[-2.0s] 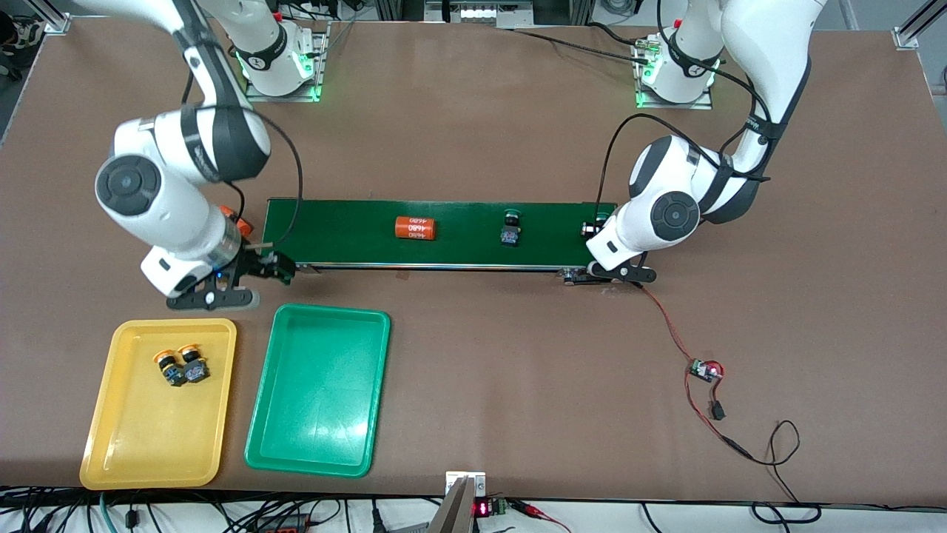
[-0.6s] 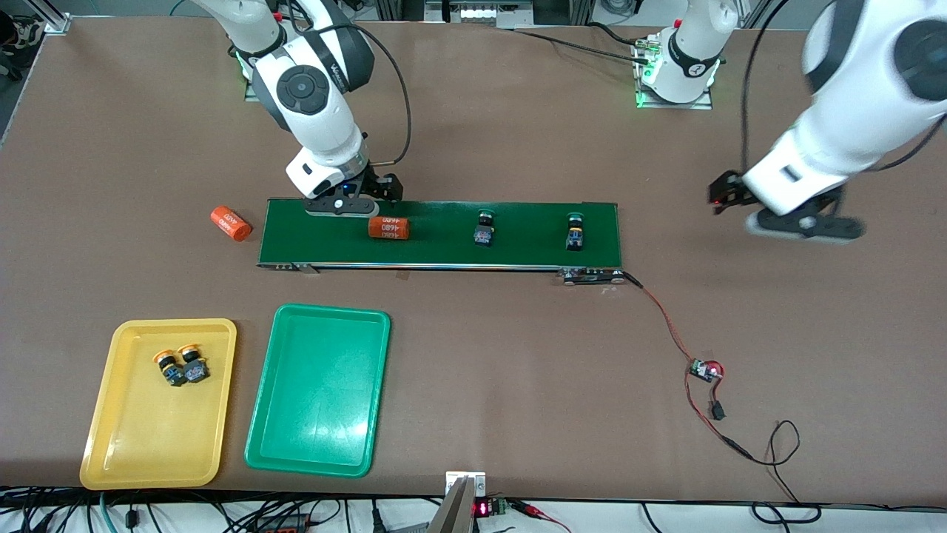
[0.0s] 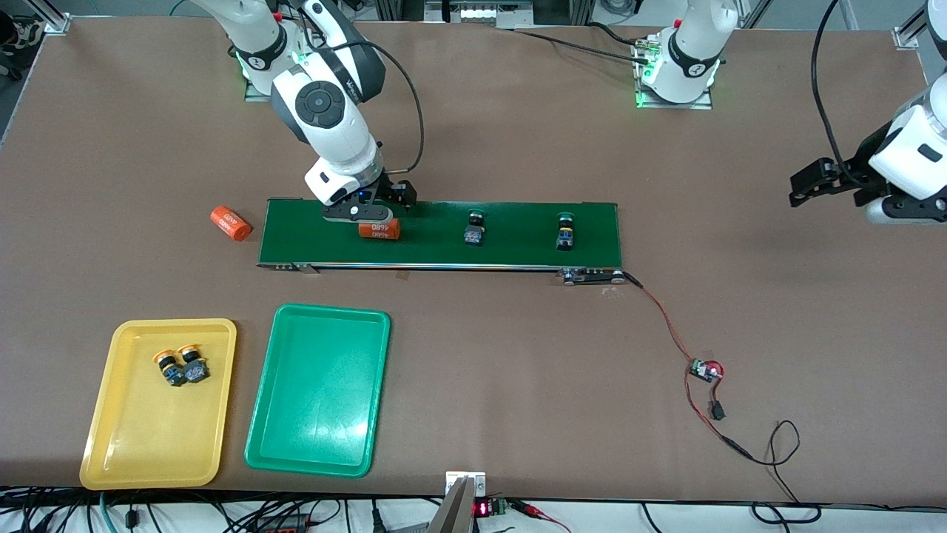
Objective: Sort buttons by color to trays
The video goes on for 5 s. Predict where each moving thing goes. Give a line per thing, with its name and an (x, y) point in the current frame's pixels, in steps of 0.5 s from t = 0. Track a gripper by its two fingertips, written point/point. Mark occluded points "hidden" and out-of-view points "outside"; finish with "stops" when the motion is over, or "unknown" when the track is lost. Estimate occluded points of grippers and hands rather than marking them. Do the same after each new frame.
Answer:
black push button with green cap: (473, 230) (465, 230) (456, 230) (447, 230) (438, 230) (429, 230) (420, 230) (411, 230) (403, 230) (395, 230) (385, 232)
black push button with green cap: (564, 232) (555, 232) (546, 232) (537, 232) (528, 232) (520, 232) (511, 232) (503, 232) (494, 232) (486, 232) (477, 232)
orange cylinder: (379, 228) (370, 228) (361, 228) (352, 228) (342, 227) (333, 227) (325, 227) (317, 227) (308, 226) (299, 225) (291, 225)
robot's right gripper: (364, 208)/(404, 210) (368, 216)/(408, 217) (367, 219)/(407, 220) (370, 222)/(409, 222) (370, 222)/(410, 222) (370, 222)/(410, 222) (371, 222)/(410, 222) (371, 222)/(410, 222) (371, 222)/(410, 223) (375, 228)/(412, 228) (379, 238)/(397, 238)

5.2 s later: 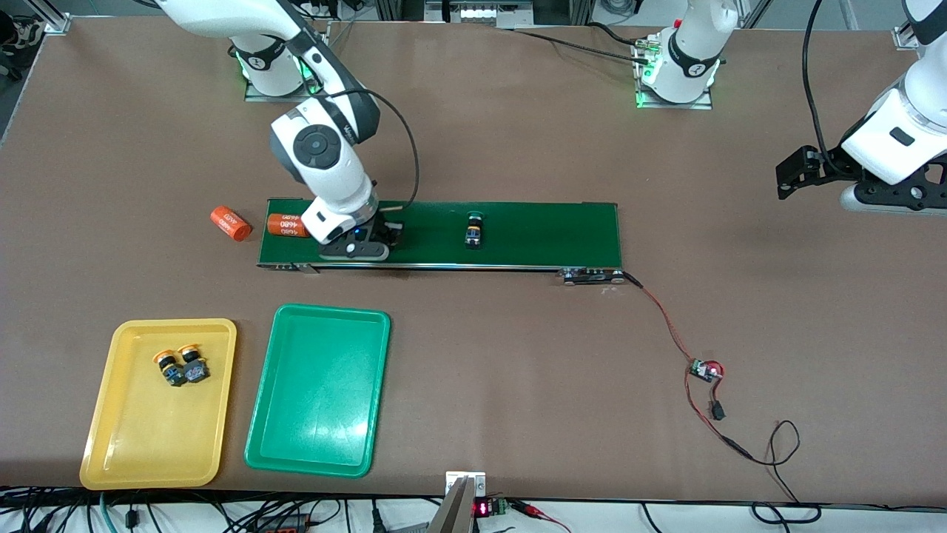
black push button with green cap: (380, 234) (311, 296) (293, 363) (292, 370) (305, 378) stops
black push button with green cap: (473, 232) (465, 232) (457, 232) (450, 232) (441, 232) (433, 232) (425, 232) (416, 232) (410, 232) (406, 231) hidden
orange cylinder: (287, 225) (284, 225) hidden hidden hidden hidden (254, 218) stops
robot's right gripper: (370, 250)/(388, 250) (302, 311)/(323, 311) (285, 368)/(305, 368) (281, 371)/(304, 370) (279, 368)/(320, 365) (323, 306)/(364, 307) (355, 257)/(396, 262) (373, 242)/(414, 244) (377, 232)/(417, 234) (379, 232)/(416, 234) (392, 236)/(405, 236)

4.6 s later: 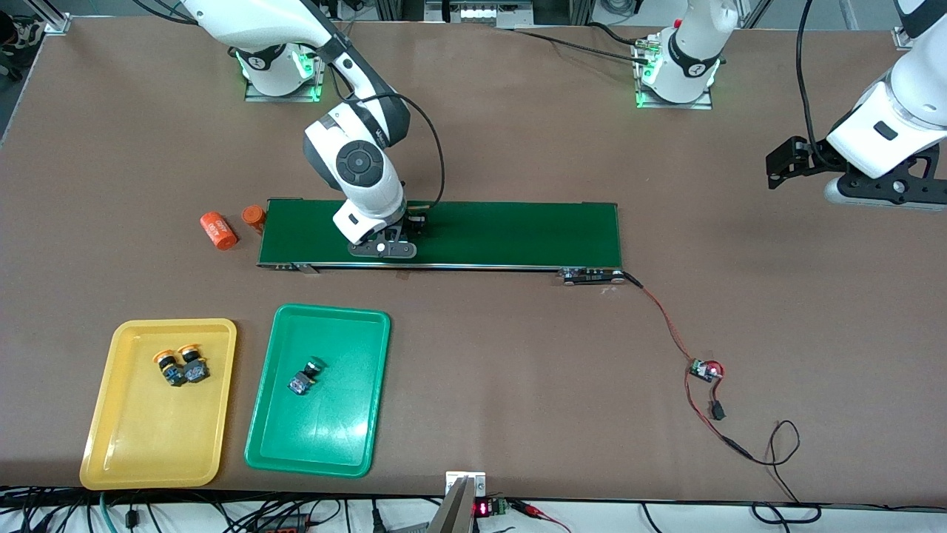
black push button with green cap: (405, 231) hidden hidden (322, 353) (340, 369) (357, 385) stops
robot's right gripper: (382, 233)/(414, 235) (389, 240)/(403, 240) (334, 286)/(351, 285) (310, 364)/(326, 364) (331, 383)/(346, 382) (328, 382)/(356, 380) (318, 383)/(361, 379) (270, 358)/(319, 356) (146, 281)/(205, 277) (41, 206)/(109, 204) (49, 183)/(115, 182)

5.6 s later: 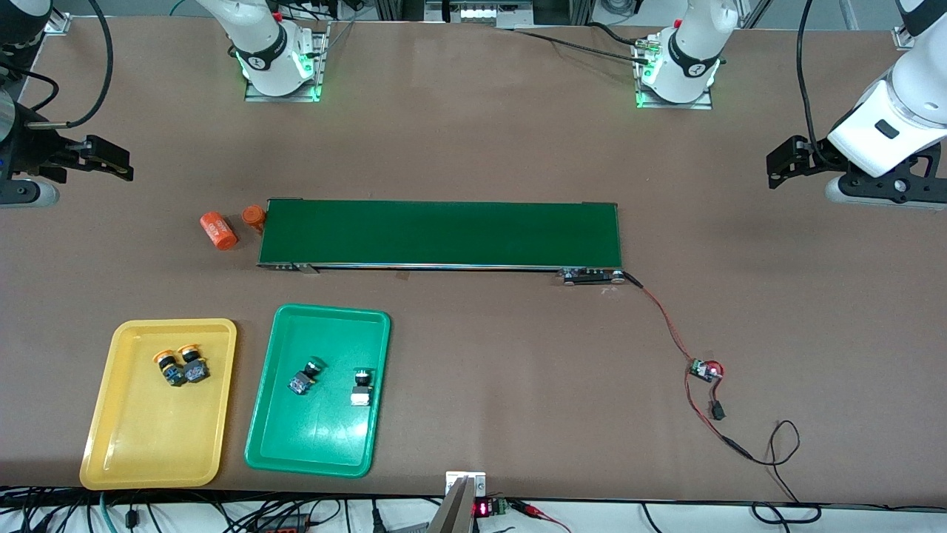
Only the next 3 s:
robot's right gripper: (67, 178)/(129, 176) (72, 175)/(133, 172) (75, 169)/(136, 167) (74, 168)/(135, 166) (102, 187)/(157, 185) stops

